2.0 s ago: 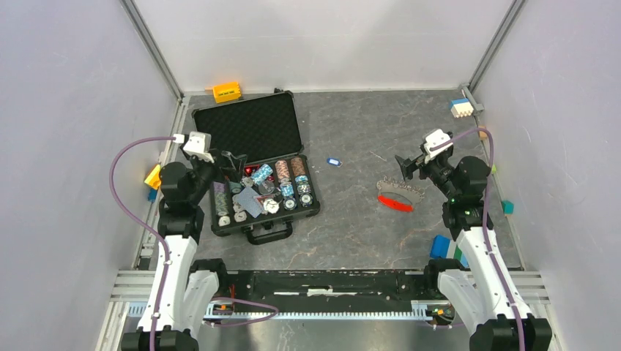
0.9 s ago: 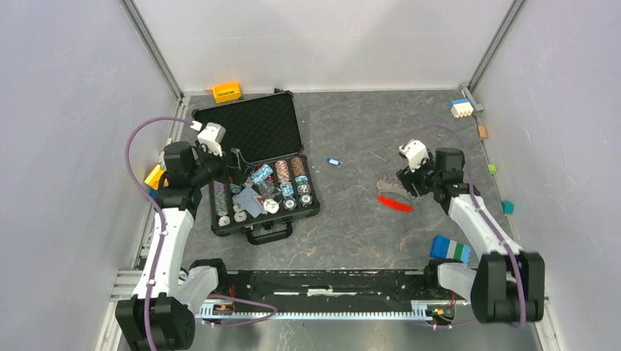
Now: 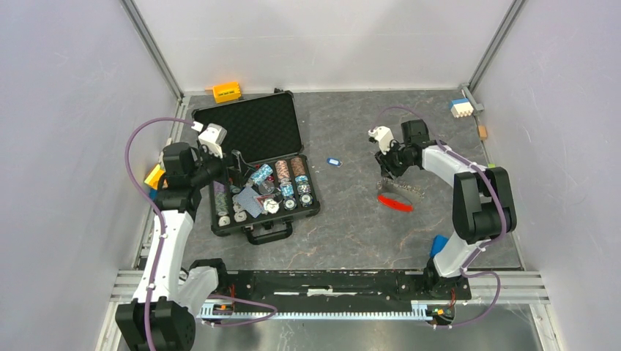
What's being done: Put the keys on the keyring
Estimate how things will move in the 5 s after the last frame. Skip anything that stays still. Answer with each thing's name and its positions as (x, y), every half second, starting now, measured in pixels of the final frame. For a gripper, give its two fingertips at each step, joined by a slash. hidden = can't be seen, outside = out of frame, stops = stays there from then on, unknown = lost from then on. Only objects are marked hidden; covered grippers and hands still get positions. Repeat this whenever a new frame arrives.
metal keyring holder with red handle: (399, 195) (399, 195) (399, 195) (388, 189) (343, 171) (344, 193) (350, 213) (355, 228) (351, 228) (350, 230) (353, 226)
robot's left gripper: (233, 159)/(254, 167) (232, 159)/(254, 167) (233, 159)/(255, 168) (237, 158)/(257, 167) (290, 145)/(302, 165) (326, 170)/(326, 196) (342, 194)/(333, 221) (348, 213)/(338, 233) (352, 217)/(340, 238) (352, 222)/(347, 231) (348, 224)/(347, 226)
robot's right gripper: (383, 175)/(386, 170) (381, 179)/(384, 175) (382, 179)/(383, 177) (381, 171)/(381, 171) (360, 163)/(360, 163) (354, 190)/(354, 190) (348, 210)/(348, 210) (347, 213)/(347, 213) (348, 215)/(348, 215) (347, 214)/(347, 214) (349, 210)/(346, 201)

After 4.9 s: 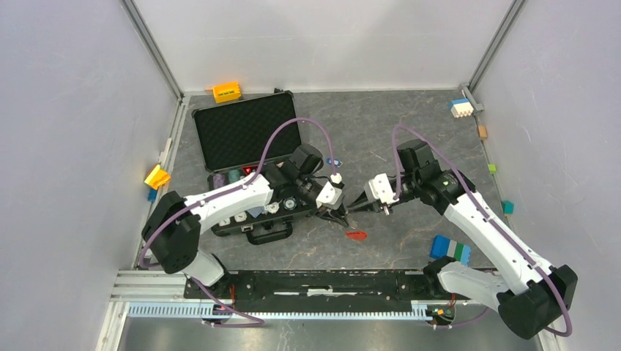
metal keyring holder with red handle: (353, 227) (348, 220) (342, 213) (337, 207) (337, 224) (336, 222) (335, 219) (333, 218) (336, 214) (345, 198) (351, 184)
robot's left gripper: (349, 224)/(348, 225) (342, 201)/(342, 202) (337, 195)/(338, 197) (330, 190)/(333, 213) (327, 202)/(322, 224) (335, 212)/(331, 226) (340, 212)/(339, 219) (338, 212)/(338, 212) (337, 211)/(337, 211) (340, 199)/(341, 217) (339, 187)/(342, 201)
robot's right gripper: (348, 211)/(347, 207) (356, 199)/(356, 173) (350, 200)/(349, 184) (348, 202)/(348, 202) (350, 219)/(350, 219) (349, 214)/(349, 214) (348, 212)/(348, 212) (349, 211)/(349, 211) (350, 207)/(350, 207) (358, 197)/(358, 197) (360, 181)/(360, 181)

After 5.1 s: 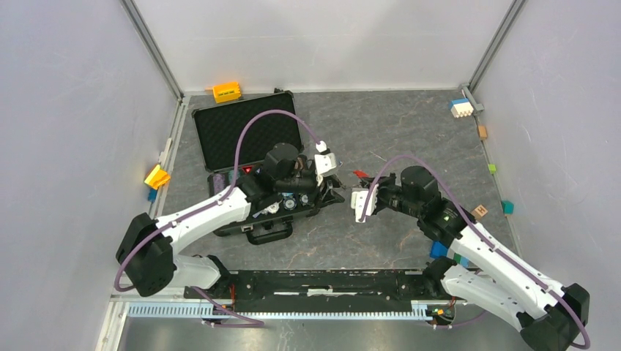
metal keyring holder with red handle: (353, 179) (353, 177) (354, 176) (355, 175) (356, 174) (356, 174) (356, 174) (354, 175) (351, 178) (348, 189) (347, 193)
robot's right gripper: (360, 179)/(360, 179) (363, 181)/(363, 181) (363, 180)/(363, 180) (363, 180)/(363, 180) (364, 178)/(364, 178) (364, 178)/(364, 178) (363, 178)/(363, 178) (363, 179)/(363, 179) (359, 182)/(359, 182) (355, 186)/(354, 169) (356, 192)/(355, 173)

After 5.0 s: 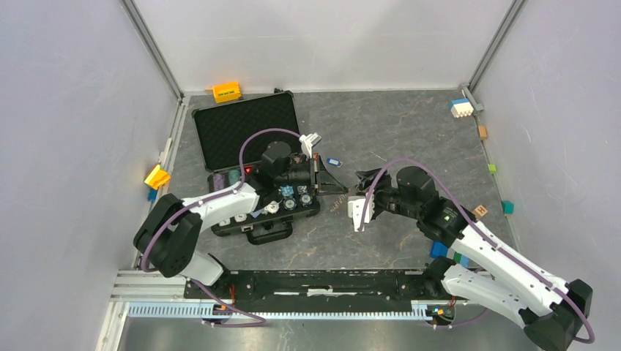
metal keyring holder with red handle: (347, 193) (350, 190) (350, 189) (344, 194) (348, 197) (362, 200) (370, 205) stops
robot's left gripper: (347, 190)/(347, 190) (349, 189)/(349, 189) (349, 188)/(349, 188) (349, 188)/(349, 188) (348, 188)/(348, 188) (345, 190)/(346, 189) (340, 193)/(343, 195) (307, 171)/(318, 179) (287, 164)/(301, 170) stops
robot's right gripper: (356, 192)/(355, 174) (350, 194)/(349, 184) (349, 194)/(348, 182) (348, 190)/(348, 185) (349, 187)/(349, 187) (348, 187)/(348, 187) (352, 185)/(352, 185) (356, 213)/(356, 193) (342, 184)/(345, 168) (344, 196)/(346, 181) (347, 197)/(347, 190)

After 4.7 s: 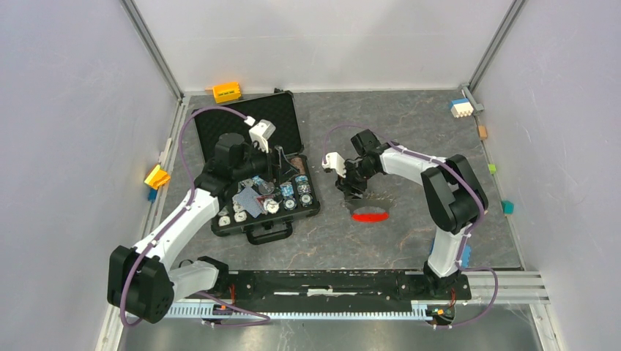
metal keyring holder with red handle: (370, 208) (370, 208) (348, 192) (345, 190) (348, 193) (351, 209) (345, 220) (345, 226) (352, 227) (354, 226) (348, 231)
robot's left gripper: (285, 164)/(299, 170) (286, 165)/(299, 171) (300, 170)/(310, 174) (335, 177)/(342, 175) (330, 163)/(336, 173) (330, 184)/(326, 204) (347, 207)/(338, 226) (351, 204)/(340, 226) (352, 209)/(339, 229) (347, 224)/(346, 225) (341, 223)/(341, 223)
robot's right gripper: (346, 198)/(347, 186) (347, 193)/(347, 193) (347, 174)/(347, 174) (350, 159)/(350, 159) (349, 173)/(349, 173) (345, 195)/(345, 195) (346, 206)/(346, 206) (347, 210)/(347, 210) (347, 212)/(347, 212) (347, 213)/(347, 213) (350, 205)/(347, 189)

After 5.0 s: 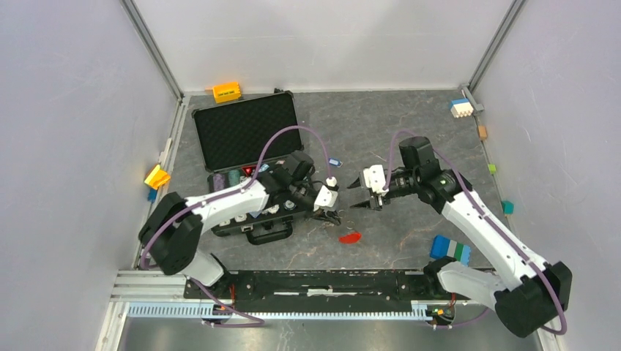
metal keyring holder with red handle: (348, 231) (348, 202) (345, 200) (343, 185) (343, 186) (343, 184) (346, 182) (346, 195) (346, 202) stops
robot's left gripper: (341, 223)/(341, 223) (339, 195)/(339, 195) (338, 196)/(338, 196) (337, 180)/(337, 180) (339, 176)/(339, 176) (339, 176)/(339, 176) (333, 170)/(346, 184) (332, 178)/(333, 202) (337, 193)/(334, 208) (339, 204)/(336, 215) (341, 197)/(339, 209)
robot's right gripper: (350, 205)/(347, 188) (354, 211)/(353, 184) (353, 204)/(355, 181) (351, 183)/(359, 166) (345, 174)/(352, 166) (345, 171)/(350, 167) (349, 171)/(352, 166) (346, 186)/(347, 179) (346, 194)/(346, 187) stops

